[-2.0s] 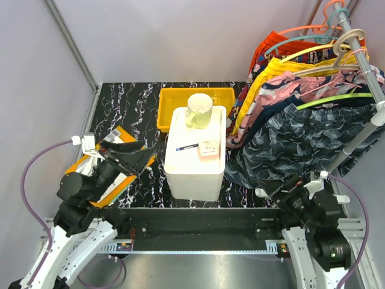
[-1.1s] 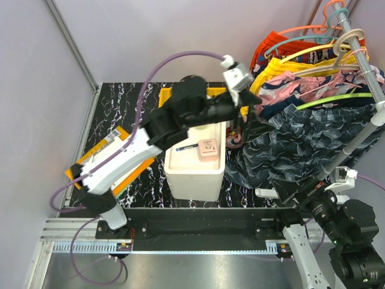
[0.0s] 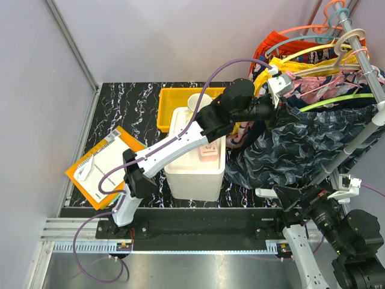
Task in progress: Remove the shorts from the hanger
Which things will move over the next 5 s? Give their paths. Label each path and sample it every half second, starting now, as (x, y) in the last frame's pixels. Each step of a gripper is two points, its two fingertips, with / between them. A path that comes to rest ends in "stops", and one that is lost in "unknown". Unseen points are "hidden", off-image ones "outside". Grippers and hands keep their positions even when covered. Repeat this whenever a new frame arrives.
dark gray patterned shorts: (299, 148) (298, 143) (297, 142) (294, 143) (283, 153) (278, 159) (276, 162) (275, 164) (274, 165) (268, 166) (265, 166)
lime green hanger: (342, 110) (339, 102) (338, 99) (326, 101) (309, 120) (296, 125) (290, 129) (289, 133) (288, 135) (286, 133) (284, 136)
robot's left gripper: (298, 116)/(299, 118) (297, 109)/(299, 111) (299, 102)/(301, 104) (283, 106)/(285, 108) (269, 123)/(270, 125) (258, 133)/(259, 135) (255, 133)/(256, 136) (252, 137)/(253, 139) (252, 139)/(253, 141) (238, 115)/(248, 134) (246, 119)/(251, 125)
robot's right gripper: (276, 183)/(292, 188) (279, 183)/(296, 187) (279, 181)/(296, 186) (278, 180)/(296, 184) (285, 170)/(304, 175) (291, 129)/(314, 137) (311, 111)/(328, 116) (296, 102)/(311, 106) (299, 106)/(300, 106) (301, 103)/(302, 103) (300, 107)/(301, 107)

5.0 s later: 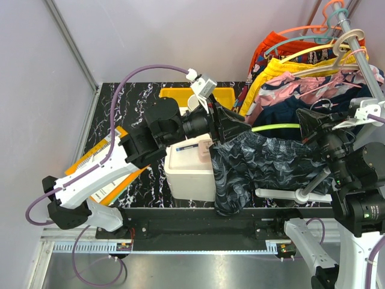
dark gray patterned shorts: (265, 166) (262, 166) (258, 167) (256, 170) (258, 172) (258, 175) (259, 185) stops
lime green hanger: (284, 136) (279, 135) (273, 132) (275, 125) (276, 124) (272, 121) (272, 134) (262, 135) (261, 141) (264, 141) (265, 140)
robot's left gripper: (246, 119)/(251, 125) (237, 122)/(237, 122) (218, 128)/(218, 128) (213, 136)/(213, 136) (239, 131)/(239, 131) (277, 123)/(277, 123) (272, 126)/(284, 134) (233, 119)/(246, 129) (174, 94)/(187, 113) (228, 123)/(242, 144) (238, 136)/(238, 137)
robot's right gripper: (300, 107)/(301, 107) (306, 106)/(307, 106) (312, 107)/(313, 107) (321, 105)/(322, 105) (316, 103)/(316, 104) (302, 90)/(302, 91) (311, 100)/(311, 100) (299, 102)/(300, 102) (280, 102)/(281, 102) (282, 107)/(282, 107) (284, 109)/(285, 108)

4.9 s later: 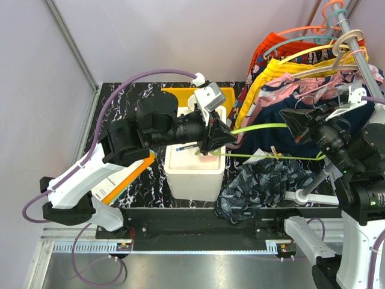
lime green hanger: (265, 142) (265, 133) (294, 126) (321, 120) (334, 119) (335, 127) (337, 137) (335, 139) (334, 137) (336, 139) (335, 135)
robot's left gripper: (236, 134)/(238, 136) (237, 130)/(238, 131) (255, 119)/(256, 120) (285, 118)/(286, 119) (298, 117)/(299, 118) (299, 124)/(301, 126) (276, 126)/(287, 142) (240, 147)/(250, 172) (248, 189)/(255, 216) (252, 184)/(257, 208) (247, 182)/(251, 203)
robot's right gripper: (283, 108)/(284, 108) (285, 112)/(305, 112) (345, 111)/(361, 115) outside outside (362, 113)/(368, 116) (316, 110)/(323, 111) (312, 115)/(323, 116) (320, 121)/(333, 121) (320, 126)/(334, 126) (318, 128)/(333, 128)

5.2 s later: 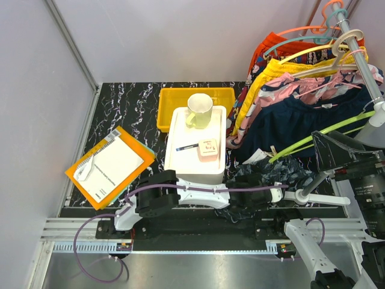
dark gray patterned shorts: (260, 187) (261, 186) (258, 190) (249, 193) (246, 194) (250, 190) (244, 153) (234, 80) (168, 33) (132, 35) (167, 52)
lime green hanger: (334, 132) (334, 133) (333, 130) (333, 131) (334, 134) (333, 133) (333, 128) (333, 127) (334, 124) (336, 121) (333, 126)
robot's left gripper: (244, 180)/(249, 200) (244, 191)/(244, 191) (251, 188)/(251, 188) (251, 183)/(251, 183) (251, 179)/(251, 179) (256, 167)/(256, 167) (256, 116)/(256, 116) (229, 33)/(229, 33) outside outside (155, 18)/(155, 18)
robot's right gripper: (317, 128)/(332, 128) (315, 128)/(331, 128) (318, 130)/(335, 130) (322, 130)/(339, 130) (321, 130)/(339, 130) (326, 132)/(344, 132) (334, 136)/(351, 134) (326, 129)/(340, 130) (305, 124)/(318, 128) (293, 112)/(306, 117) (290, 108)/(302, 113)

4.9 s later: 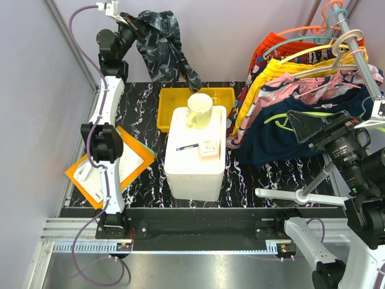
dark gray patterned shorts: (164, 49) (187, 72) (211, 88) stops
lime green hanger: (333, 125) (333, 129) (332, 130) (333, 133) (334, 133) (334, 132) (336, 137) (335, 138) (336, 141) stops
navy blue shorts: (299, 126) (299, 126) (299, 126) (299, 126) (299, 126) (299, 126) (299, 126) (299, 127) (300, 129) (294, 133) (287, 140)
thin pink hanger: (334, 90) (334, 90) (334, 90) (334, 90) (334, 90) (334, 90) (334, 90) (334, 91) (335, 92) (335, 99) (336, 107)
robot's left gripper: (154, 17)/(154, 17) (190, 47)/(190, 47) (187, 65)/(199, 64) (171, 66)/(185, 70) (212, 80)/(225, 92) (270, 70)/(280, 84) (279, 85)/(291, 98) (282, 92)/(292, 104) (285, 105)/(290, 112) (290, 101)/(295, 108) (292, 89)/(298, 96)
robot's right gripper: (290, 108)/(302, 113) (285, 105)/(297, 110) (282, 106)/(294, 111) (276, 111)/(287, 114) (276, 110)/(286, 114) (317, 96)/(327, 105) (328, 96)/(339, 106) (331, 100)/(342, 109) (335, 102)/(346, 111) (349, 104)/(361, 112) (359, 104)/(371, 113)

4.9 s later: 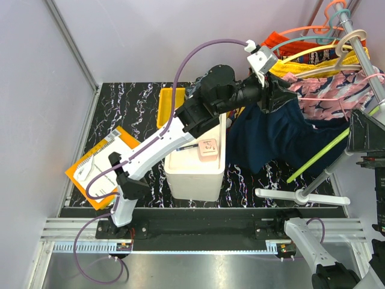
lime green hanger: (336, 141) (338, 143) (337, 140) (335, 136) (334, 134) (334, 134) (334, 135) (334, 135) (334, 136) stops
navy blue shorts: (287, 137) (289, 150) (292, 156) (294, 157) (294, 156) (289, 145) (282, 138) (269, 145) (266, 148) (265, 154) (267, 158)
thin pink hanger: (335, 105) (338, 114) (340, 118) (340, 117) (339, 116) (336, 98) (315, 86) (295, 92) (296, 98) (297, 106) (294, 114)
robot's left gripper: (291, 85)/(297, 93) (297, 108)/(303, 116) (303, 108)/(313, 124) (309, 119)/(312, 125) (311, 122)/(312, 122) (307, 99)/(307, 100) (285, 90)/(285, 90) (267, 101)/(267, 102) (263, 108)/(264, 108) (264, 114)/(265, 114) (254, 111)/(262, 126)
robot's right gripper: (359, 104)/(370, 113) (357, 104)/(370, 113) (361, 109)/(375, 117) (361, 110)/(374, 118) (357, 110)/(371, 118) (354, 109)/(367, 117) (335, 102)/(351, 109) (290, 84)/(313, 87) (280, 81)/(300, 82) (286, 86)/(286, 86) (286, 94)/(287, 94)

